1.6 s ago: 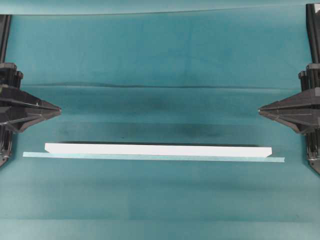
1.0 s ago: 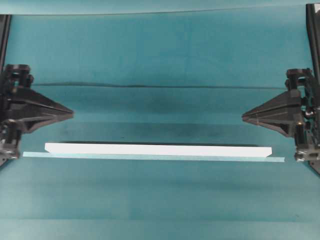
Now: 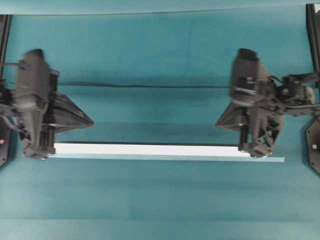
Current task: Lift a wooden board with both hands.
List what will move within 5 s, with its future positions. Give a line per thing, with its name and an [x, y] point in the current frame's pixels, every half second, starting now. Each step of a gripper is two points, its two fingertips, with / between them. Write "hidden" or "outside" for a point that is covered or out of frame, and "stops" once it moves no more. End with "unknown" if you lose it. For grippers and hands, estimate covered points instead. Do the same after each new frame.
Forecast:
left gripper: [94, 124]/[94, 122] [101, 128]/[101, 121] [106, 136]/[106, 120] [109, 147]/[108, 123] [111, 155]/[110, 129] [109, 161]/[109, 134] [109, 165]/[109, 137] [109, 164]/[109, 137] [109, 163]/[109, 137] [109, 160]/[109, 138] [109, 153]/[109, 144]
right gripper: [215, 125]/[215, 124] [216, 125]/[216, 116] [216, 133]/[216, 113] [213, 144]/[213, 117] [208, 149]/[209, 123] [206, 156]/[206, 130] [204, 162]/[205, 135] [204, 163]/[205, 136] [205, 164]/[205, 138] [203, 161]/[204, 139] [203, 155]/[204, 145]

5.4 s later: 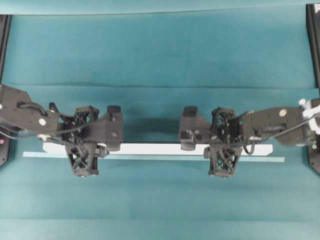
long white wooden board: [158, 149] [158, 142] [157, 136] [159, 129] [162, 122] [165, 115] [166, 108] [166, 101] [166, 94] [166, 100] [166, 107]
left gripper: [109, 152]/[109, 143] [105, 147]/[105, 136] [101, 141]/[101, 130] [99, 135]/[99, 122] [98, 128]/[98, 115] [97, 121]/[97, 107] [95, 114]/[95, 100] [93, 108]/[92, 92] [90, 102]/[90, 85] [95, 107]/[95, 91] [100, 112]/[100, 98]
right gripper: [203, 154]/[204, 144] [206, 147]/[206, 137] [209, 141]/[209, 130] [214, 135]/[214, 122] [220, 128]/[220, 115] [225, 122]/[225, 108] [230, 116]/[230, 100] [235, 109]/[235, 93] [239, 103]/[240, 85] [236, 109]/[236, 93] [232, 115]/[232, 100]

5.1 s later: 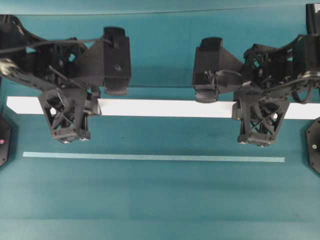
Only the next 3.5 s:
long white wooden board: [166, 108] [165, 121] [165, 130] [162, 136] [160, 142] [159, 146] [159, 148] [158, 149]
left gripper: [101, 113]/[101, 99] [104, 126]/[104, 114] [107, 134]/[107, 124] [107, 140]/[107, 130] [108, 146]/[108, 136] [108, 148]/[108, 138] [109, 150]/[109, 141] [109, 152]/[109, 143]
right gripper: [231, 116]/[231, 102] [222, 127]/[222, 114] [217, 135]/[217, 124] [211, 142]/[211, 131] [208, 149]/[208, 138] [206, 153]/[207, 142] [206, 155]/[206, 145] [205, 155]/[205, 145]

